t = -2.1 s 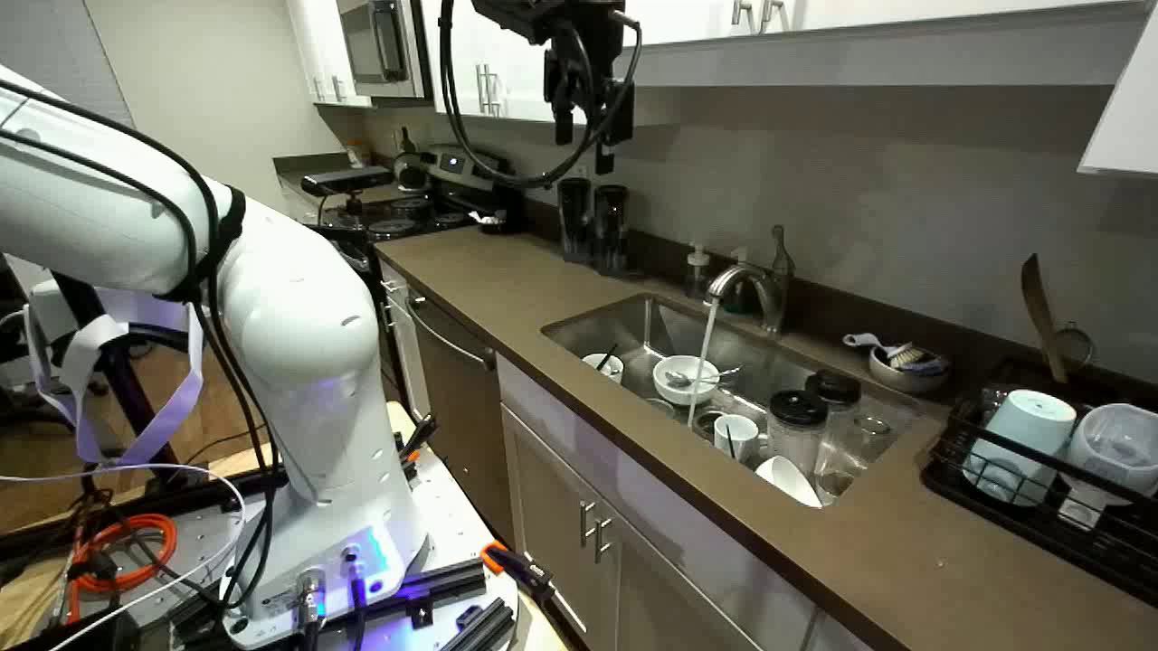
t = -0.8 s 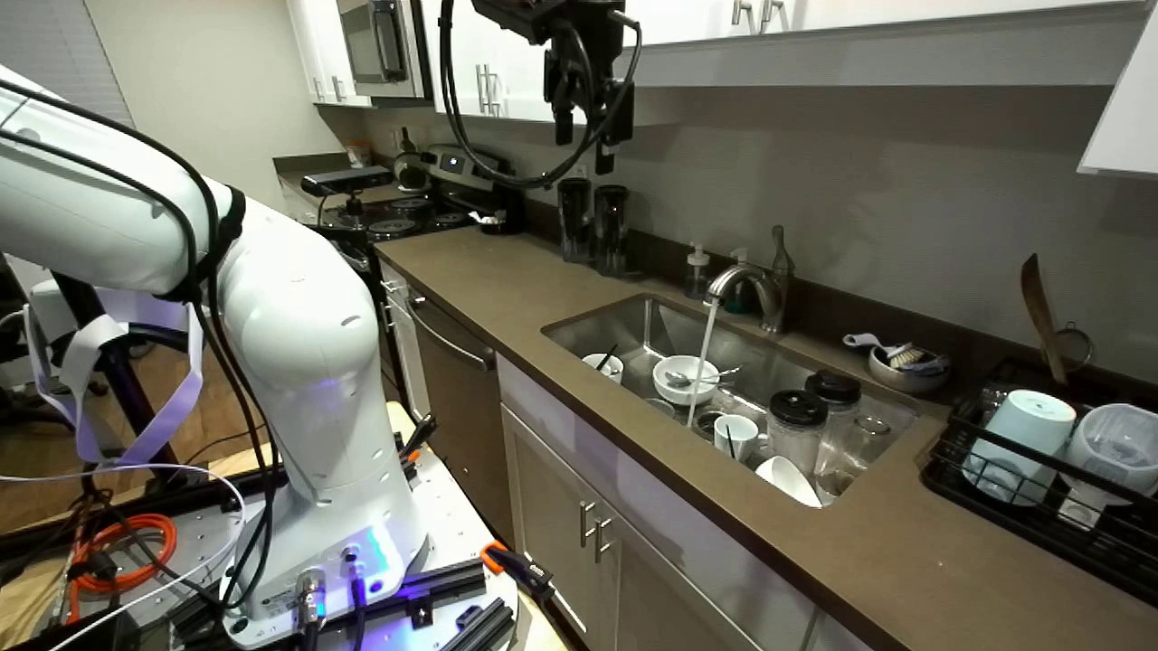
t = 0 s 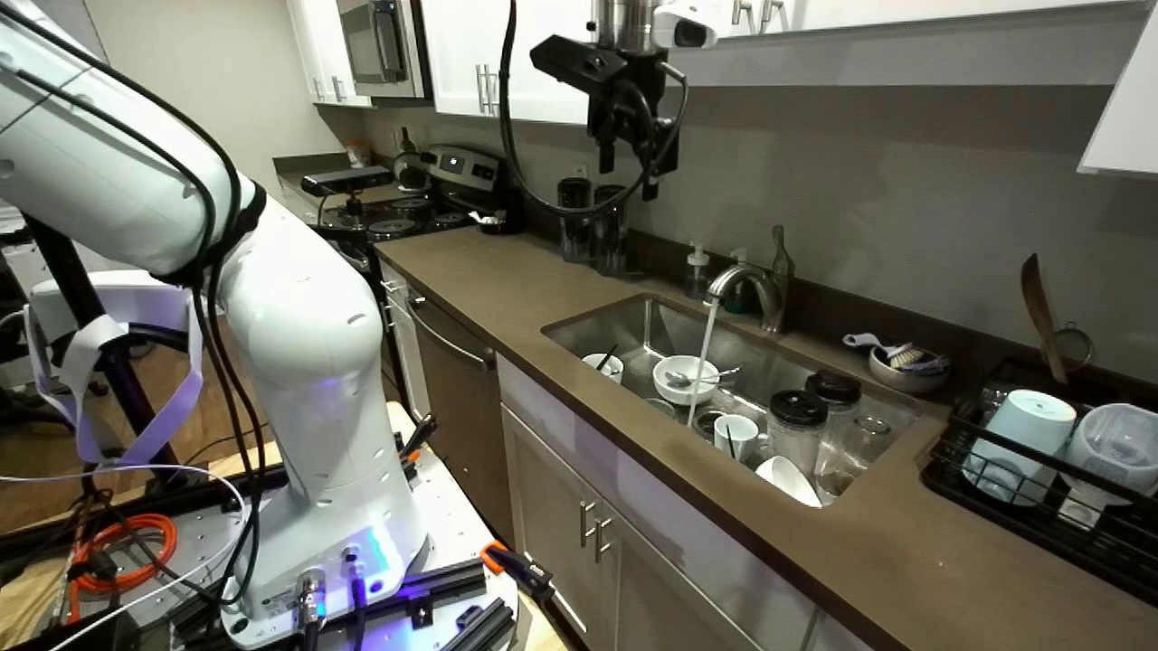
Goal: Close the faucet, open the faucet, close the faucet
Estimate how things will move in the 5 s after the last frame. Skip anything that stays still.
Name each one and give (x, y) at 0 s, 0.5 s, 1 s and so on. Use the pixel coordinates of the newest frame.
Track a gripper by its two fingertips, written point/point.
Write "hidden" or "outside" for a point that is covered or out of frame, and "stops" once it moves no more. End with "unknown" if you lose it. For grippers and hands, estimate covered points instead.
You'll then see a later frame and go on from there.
gripper: (648, 199)/(609, 175) (682, 229)/(643, 205) (704, 242)/(665, 218) (717, 249)/(681, 228) (739, 247)/(702, 231) (758, 244)/(720, 231) (761, 239)/(730, 230) (764, 217)/(751, 214) (764, 206)/(764, 206) (772, 204)/(772, 204) (782, 199)/(781, 199)

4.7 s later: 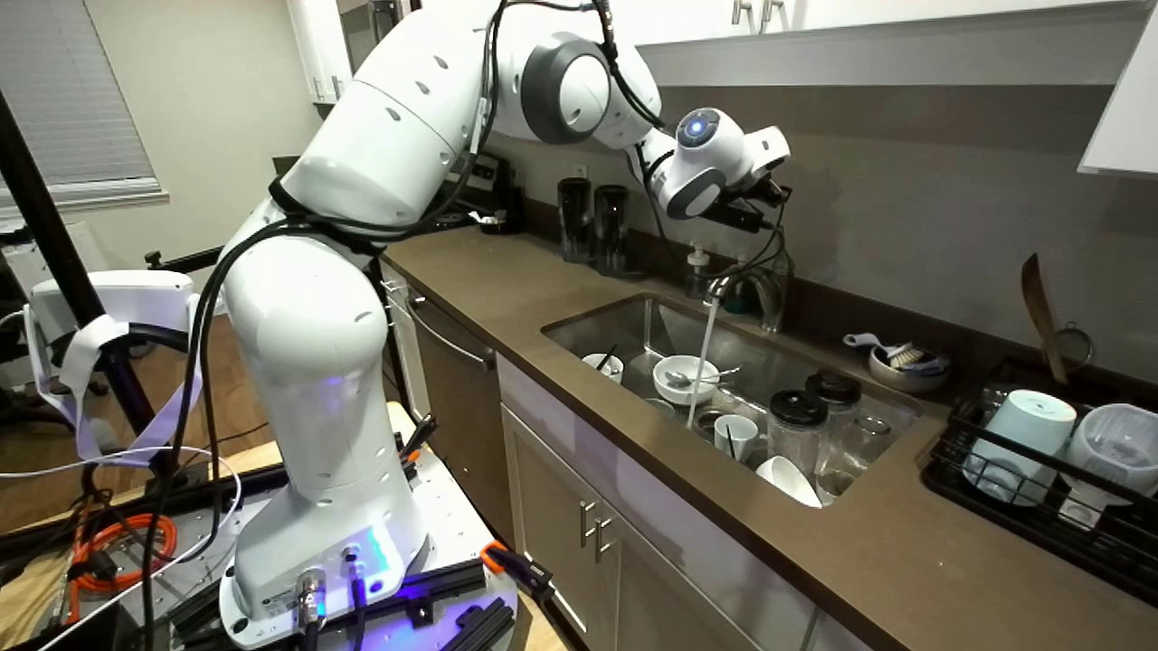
gripper: (775, 203)/(775, 203) (784, 201)/(784, 201) (790, 206)/(790, 206) (790, 213)/(789, 213) (787, 223)/(787, 223) (789, 226)/(789, 226) (789, 227)/(788, 227) (788, 228)/(787, 228) (782, 237)/(781, 237) (772, 271)/(772, 271) (782, 239)/(781, 239)

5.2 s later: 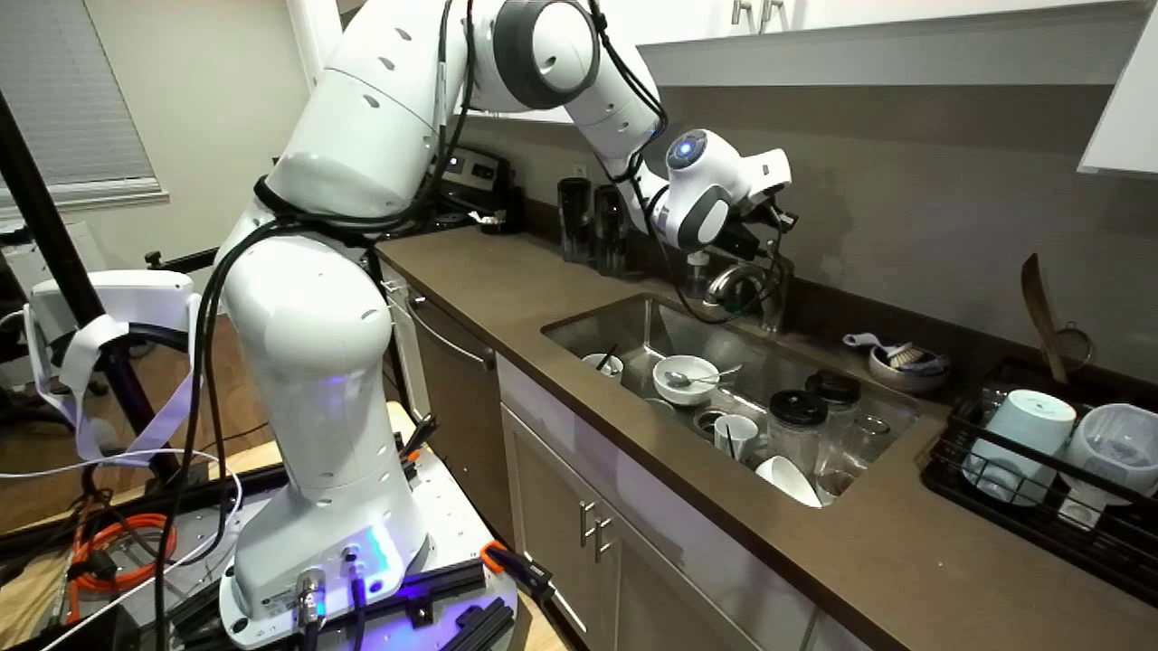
gripper: (785, 229)/(785, 229) (783, 228)/(783, 228) (779, 230)/(779, 230) (758, 241)/(757, 241) (753, 237)/(752, 237) (764, 240)/(764, 240) (766, 246)/(766, 246) stops

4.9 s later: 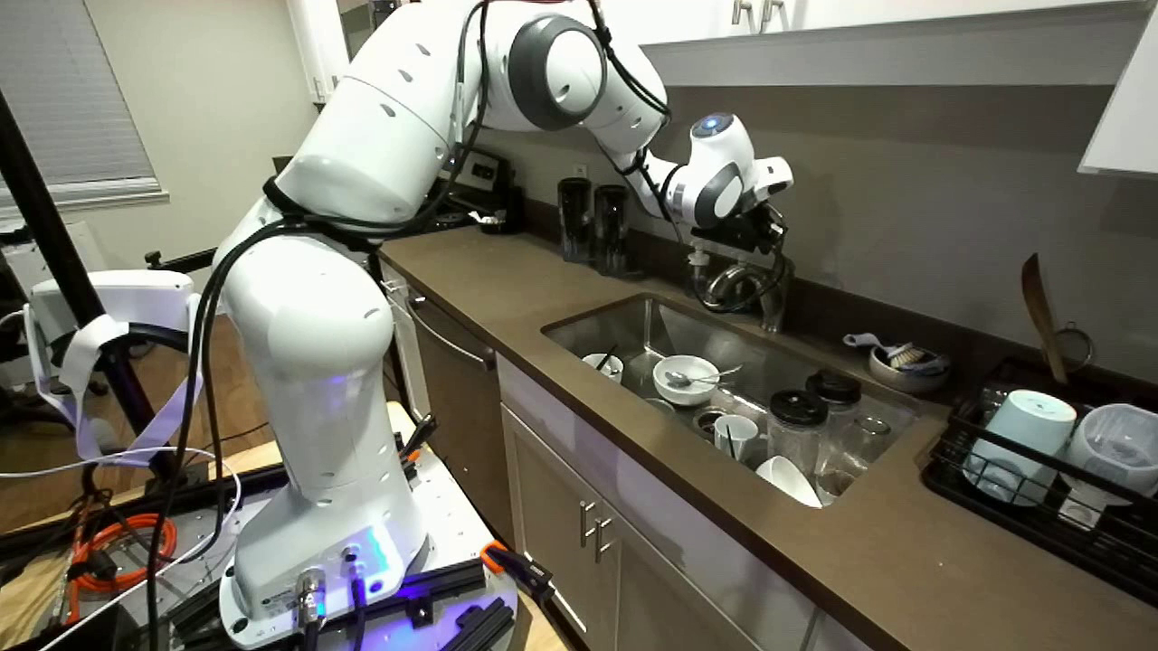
gripper: (767, 251)/(767, 251) (768, 248)/(768, 248) (766, 242)/(765, 241) (772, 221)/(771, 221) (763, 231)/(763, 231) (768, 236)/(768, 236) (762, 249)/(762, 249) (768, 251)/(767, 251) stops

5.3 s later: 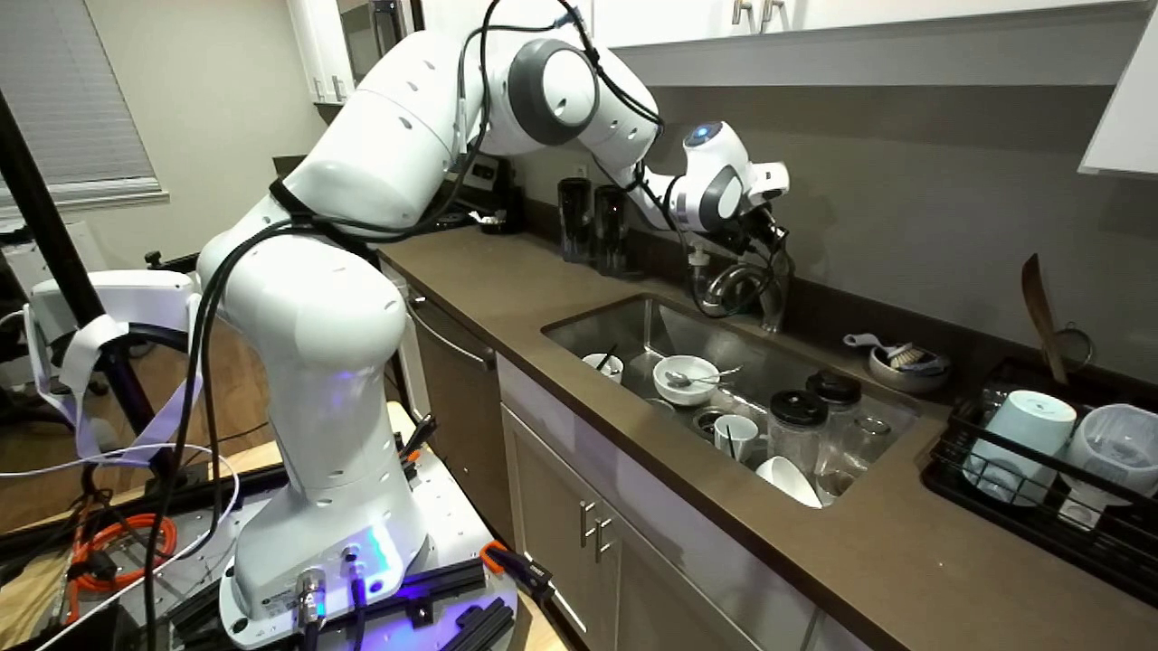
gripper: (777, 250)/(776, 250) (779, 250)/(779, 250) (806, 232)/(806, 232) (814, 219)/(814, 219) (808, 226)/(808, 226) (797, 238)/(797, 238) (789, 241)/(789, 241) (781, 240)/(781, 240) (775, 245)/(775, 245) (777, 238)/(777, 238) (778, 231)/(778, 231)

